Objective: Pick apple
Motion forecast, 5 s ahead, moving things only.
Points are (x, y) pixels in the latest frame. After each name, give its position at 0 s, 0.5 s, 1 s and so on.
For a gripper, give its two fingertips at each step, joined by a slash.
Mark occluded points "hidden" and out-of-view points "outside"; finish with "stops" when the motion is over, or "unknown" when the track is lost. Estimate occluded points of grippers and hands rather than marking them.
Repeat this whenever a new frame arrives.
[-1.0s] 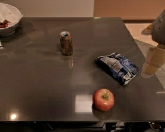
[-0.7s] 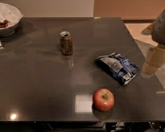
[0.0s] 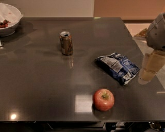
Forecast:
red apple: (104, 100) (104, 100) (104, 100) (104, 100) (103, 100) (103, 100) (104, 98) (105, 95) (107, 92) (107, 75) (107, 58)
robot gripper: (133, 38)/(141, 83) (121, 47)/(135, 94) (111, 56)/(129, 105) (102, 67)/(124, 116) (98, 75)/(119, 122) (95, 83)/(114, 125) (95, 85)/(112, 121) (96, 84)/(110, 114) (98, 82)/(108, 106) (98, 66)/(108, 89) (98, 48)/(108, 72)

